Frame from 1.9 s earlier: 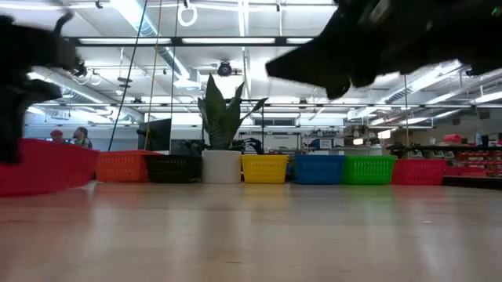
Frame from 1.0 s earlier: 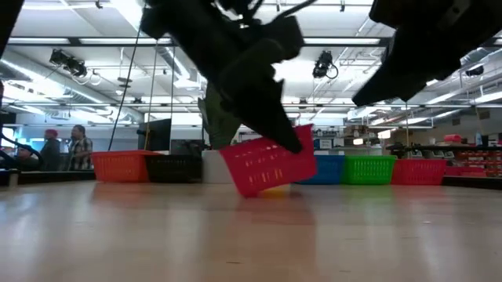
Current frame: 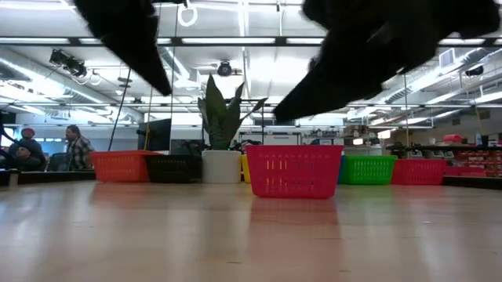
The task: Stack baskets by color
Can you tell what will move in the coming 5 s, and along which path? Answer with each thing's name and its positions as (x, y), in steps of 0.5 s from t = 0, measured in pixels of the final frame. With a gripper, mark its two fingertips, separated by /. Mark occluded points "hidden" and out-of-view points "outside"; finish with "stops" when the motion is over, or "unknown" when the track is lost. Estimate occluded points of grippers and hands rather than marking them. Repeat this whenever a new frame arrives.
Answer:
red plastic basket: (294, 171) (302, 171) (314, 171) (312, 171) (317, 161) (356, 118) (408, 99) (410, 126) (411, 144) (417, 153) (419, 157)
robot's left gripper: (165, 92)/(165, 92) (133, 151)/(134, 153) (133, 154)/(134, 157) (138, 152)/(138, 154) (142, 150)/(142, 152) stops
robot's right gripper: (276, 116)/(275, 118) (277, 143)/(274, 142) (281, 157)/(281, 156) (317, 146)/(311, 142) (323, 168)/(322, 168) (367, 108)/(366, 108) (421, 98)/(420, 98) (418, 128)/(418, 128) (428, 150)/(427, 150) (430, 156)/(427, 154) (428, 141)/(422, 139)

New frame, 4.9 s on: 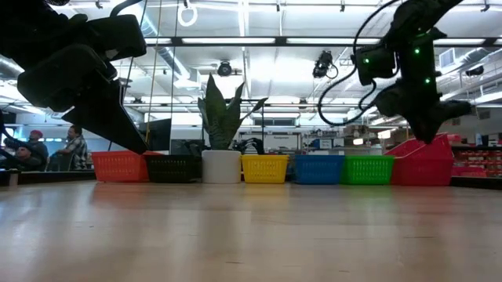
red plastic basket: (419, 157) (418, 157) (418, 157) (418, 157) (417, 155) (415, 151) (417, 159) (420, 169) stops
robot's left gripper: (145, 148)/(145, 150) (145, 148)/(145, 150) (145, 148)/(145, 150) (145, 148)/(145, 150) (146, 148)/(146, 150) (146, 148)/(146, 150) (146, 148)/(146, 150) (148, 147)/(148, 149) (148, 147)/(148, 149) (124, 127)/(125, 128) (119, 139)/(119, 139)
robot's right gripper: (429, 143)/(422, 140) (428, 149)/(428, 149) (415, 143)/(414, 142) (419, 147)/(411, 144) (421, 156)/(420, 156) (413, 148)/(412, 148) (418, 148)/(413, 147) (421, 154)/(420, 154) (426, 157)/(426, 157) (409, 147)/(409, 147) (343, 127)/(343, 127)

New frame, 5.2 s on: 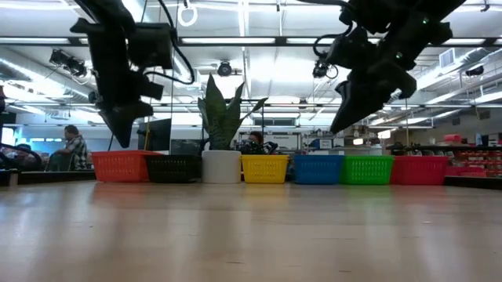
robot's left gripper: (125, 145)/(125, 145) (129, 149)/(129, 149) (122, 147)/(122, 147) (167, 162)/(167, 163) (167, 146)/(167, 146) (160, 141)/(160, 141) (155, 149)/(155, 149) (155, 149)/(155, 149) (155, 147)/(156, 147) (154, 84)/(154, 84) (131, 65)/(131, 65)
robot's right gripper: (332, 131)/(332, 131) (330, 163)/(330, 163) (302, 149)/(302, 148) (276, 122)/(276, 122) (293, 141)/(293, 141) (353, 115)/(353, 115) (371, 77)/(371, 77) (389, 73)/(389, 73) (400, 67)/(400, 67) stops

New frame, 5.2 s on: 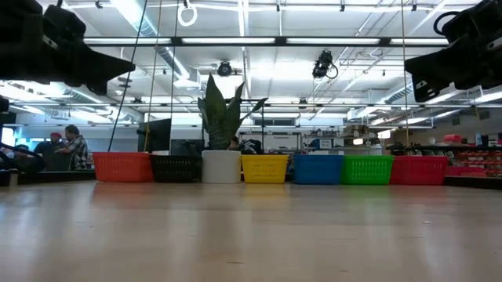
robot's left gripper: (132, 69)/(132, 68) (133, 74)/(133, 74) (133, 75)/(133, 75) (134, 72)/(133, 71) (134, 70)/(133, 68) (123, 59)/(121, 57) stops
robot's right gripper: (403, 68)/(402, 68) (394, 80)/(394, 80) (397, 67)/(397, 67) stops

